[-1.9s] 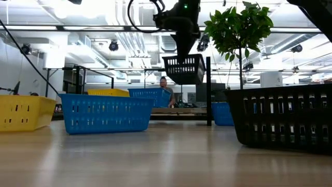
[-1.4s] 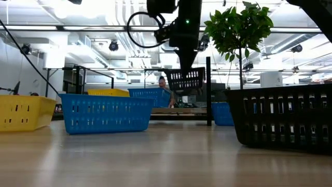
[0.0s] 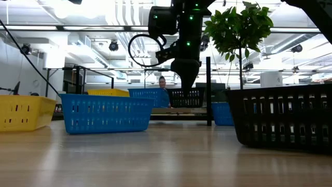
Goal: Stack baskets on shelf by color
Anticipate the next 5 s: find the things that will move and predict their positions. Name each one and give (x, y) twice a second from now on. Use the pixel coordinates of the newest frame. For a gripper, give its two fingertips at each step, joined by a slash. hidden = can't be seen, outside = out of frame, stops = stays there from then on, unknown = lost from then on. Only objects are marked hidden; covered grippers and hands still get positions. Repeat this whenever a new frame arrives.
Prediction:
robot's left gripper: outside outside outside outside outside outside (143, 20)/(143, 20) (149, 72)/(149, 72) (141, 89)/(141, 89) (143, 86)/(143, 86) (150, 80)/(150, 80)
robot's right gripper: (186, 98)/(186, 98) (186, 99)/(186, 98) (188, 99)/(189, 97) (188, 95)/(189, 94) (186, 72)/(187, 71) (191, 26)/(191, 26) (220, 5)/(220, 5) (227, 17)/(227, 17) (228, 21)/(228, 21) stops

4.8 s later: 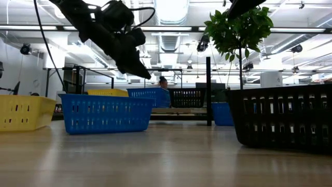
blue plastic basket: (107, 114) (107, 114) (107, 114) (107, 114) (107, 114) (107, 114) (107, 114) (107, 114) (102, 111) (95, 106) (119, 53)
robot's left gripper: (150, 78)/(150, 78) (150, 81)/(150, 81) (156, 94)/(156, 94) (159, 91)/(159, 91) (160, 74)/(160, 74) (143, 20)/(143, 20) (88, 46)/(79, 40) (76, 84)/(48, 81) (76, 109)/(50, 112) (77, 100)/(76, 100) (121, 32)/(121, 32)
robot's right gripper: (229, 21)/(229, 21) (229, 23)/(229, 23) (230, 24)/(230, 24) (229, 24)/(229, 24) (227, 22)/(227, 22) (220, 15)/(220, 15) (225, 17)/(219, 21) (228, 26)/(219, 32) (228, 28)/(219, 34) (228, 29)/(220, 34) (235, 37)/(226, 41)

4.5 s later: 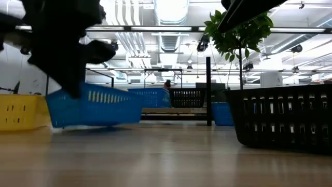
blue plastic basket: (94, 106) (121, 49) (138, 52) (143, 62) (145, 73) (146, 80) (146, 81) (147, 88) (148, 96) stops
robot's left gripper: (79, 97)/(78, 97) (123, 29)/(123, 29) (148, 40)/(148, 40) (157, 65)/(157, 65) (157, 71)/(157, 71) (155, 74)/(155, 74) (155, 74)/(155, 74) (155, 74)/(155, 75) (154, 65)/(153, 65) (141, 67)/(139, 67) (119, 63)/(117, 61)
robot's right gripper: (228, 29)/(220, 34) (236, 38)/(227, 42) (258, 37)/(248, 41) (266, 37)/(258, 42) (267, 40)/(258, 44) (265, 38)/(257, 42) (265, 37)/(256, 42) (264, 36)/(256, 41) (263, 34)/(255, 39) (259, 30)/(252, 36) (251, 28)/(245, 32)

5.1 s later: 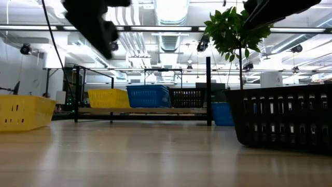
yellow plastic basket: (22, 113) (22, 113) (22, 113) (22, 113) (22, 113) (25, 110) (31, 102) (40, 82) (70, 54) (108, 44) (116, 60)
robot's left gripper: (111, 58)/(109, 55) (30, 67)/(28, 63) (15, 79)/(13, 76) (5, 92)/(3, 91) (1, 106)/outside (3, 113)/outside (20, 100)/(20, 100) (29, 68)/(28, 68) (64, 38)/(64, 38) (101, 42)/(101, 42) (111, 62)/(111, 62)
robot's right gripper: (250, 27)/(245, 30) (245, 20)/(241, 23) (245, 20)/(241, 23) (245, 20)/(241, 23) (245, 20)/(241, 22) (245, 20)/(241, 22) (225, 11)/(222, 13) (219, 13)/(217, 14) (229, 12)/(227, 14) (230, 18)/(228, 20) (230, 19)/(228, 21)

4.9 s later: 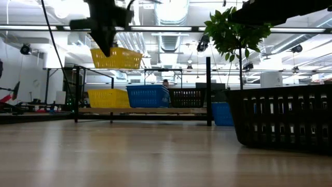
yellow plastic basket: (116, 59) (115, 66) (114, 74) (113, 81) (111, 84) (110, 85) (108, 91) (108, 97) stops
robot's left gripper: (109, 57)/(109, 57) (106, 72)/(106, 72) (107, 77)/(107, 77) (106, 80)/(106, 80) (105, 83)/(105, 83) (105, 83)/(105, 83) (106, 82)/(103, 83) (108, 66)/(105, 67) outside outside outside
robot's right gripper: (230, 19)/(228, 21) (232, 17)/(229, 18) (232, 17)/(229, 19) (232, 17)/(229, 18) (232, 17)/(230, 19) (232, 17)/(230, 19) (232, 17)/(230, 19) outside/(231, 4) outside (320, 70)/(321, 72) outside

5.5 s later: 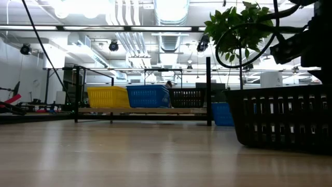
black plastic basket: hidden hidden hidden (194, 10) (188, 23) (178, 46) (177, 64) (182, 71) (186, 77) (185, 81) (184, 82)
robot's right gripper: outside outside outside outside outside (161, 48)/(161, 48) (174, 61)/(174, 61) (180, 69)/(180, 69) (184, 76)/(184, 76) (182, 80)/(182, 80) (181, 80)/(181, 80)

